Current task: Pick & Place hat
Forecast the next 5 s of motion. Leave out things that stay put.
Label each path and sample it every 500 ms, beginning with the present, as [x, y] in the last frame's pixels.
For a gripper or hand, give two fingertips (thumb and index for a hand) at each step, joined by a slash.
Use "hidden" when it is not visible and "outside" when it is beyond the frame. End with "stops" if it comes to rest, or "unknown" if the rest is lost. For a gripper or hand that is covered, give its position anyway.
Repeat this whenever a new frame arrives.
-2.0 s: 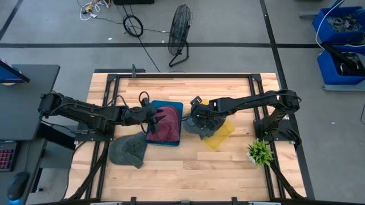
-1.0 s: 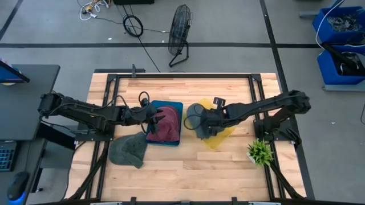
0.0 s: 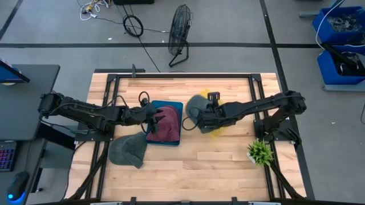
gray cap: [202, 114] [204, 111] [206, 108] [206, 110] [203, 118] [202, 124] [202, 124] [202, 123] [202, 129] [201, 136] [197, 135]
yellow tray: [210, 113] [210, 113] [211, 113] [210, 115] [206, 122] [206, 128] [206, 127] [206, 126] [205, 131] [204, 138] [201, 137]
robot's right gripper: [207, 106]/[207, 106] [210, 109]/[210, 109] [211, 99]/[211, 99] [212, 105]/[212, 105] [204, 112]/[204, 111] [203, 121]/[203, 121] [204, 117]/[204, 113] [211, 120]/[212, 113] [208, 123]/[208, 122] [208, 128]/[208, 128] [204, 128]/[204, 127]

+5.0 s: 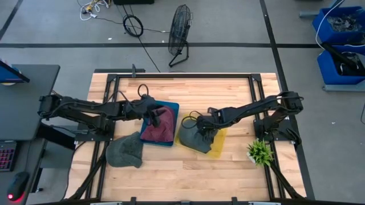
gray cap: [125, 151] [125, 151] [125, 151] [125, 151] [126, 151] [127, 156] [142, 150] [167, 136] [181, 133] [187, 135] [192, 135]
robot's left gripper: [163, 107]/[166, 111] [148, 119]/[151, 122] [126, 149]/[130, 150] [122, 153]/[126, 153] [121, 151]/[125, 152] [126, 156]/[126, 156] [129, 151]/[129, 151] [164, 135]/[164, 135] [178, 132]/[178, 132] [177, 131]/[177, 131] [168, 123]/[170, 128]
robot's right gripper: [204, 128]/[204, 127] [207, 123]/[208, 118] [205, 122]/[207, 116] [201, 121]/[202, 115] [201, 121]/[202, 115] [199, 122]/[199, 115] [187, 131]/[186, 124] [179, 133]/[178, 126] [177, 135]/[176, 128] [181, 131]/[181, 130] [197, 125]/[197, 125]

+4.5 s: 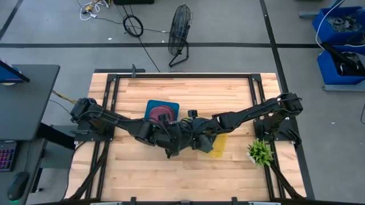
gray cap: [187, 135] [192, 135] [197, 135] [202, 135] stops
robot's left gripper: [177, 131]/[177, 131] [168, 123]/[170, 128] [159, 117]/[162, 122] [159, 116]/[162, 121] [159, 114]/[162, 119] [149, 107]/[153, 112] [130, 102]/[133, 106] [140, 104]/[142, 109] [139, 107]/[140, 111] [140, 105]/[141, 110] [143, 111]/[144, 116]
robot's right gripper: [181, 131]/[181, 130] [197, 125]/[197, 125] [210, 131]/[210, 131] [206, 134]/[206, 134] [206, 133]/[204, 130] [210, 127]/[208, 119] [229, 114]/[228, 106] [237, 109]/[237, 103] [244, 110]/[244, 103] [231, 119]/[231, 113] [229, 120]/[229, 114]

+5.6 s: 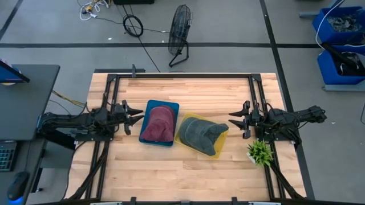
black-gloved hand: outside outside outside outside outside outside outside [1, 186]/[7, 175] [3, 186]/[11, 175] [5, 187]/[16, 175] [7, 187]/[19, 175]

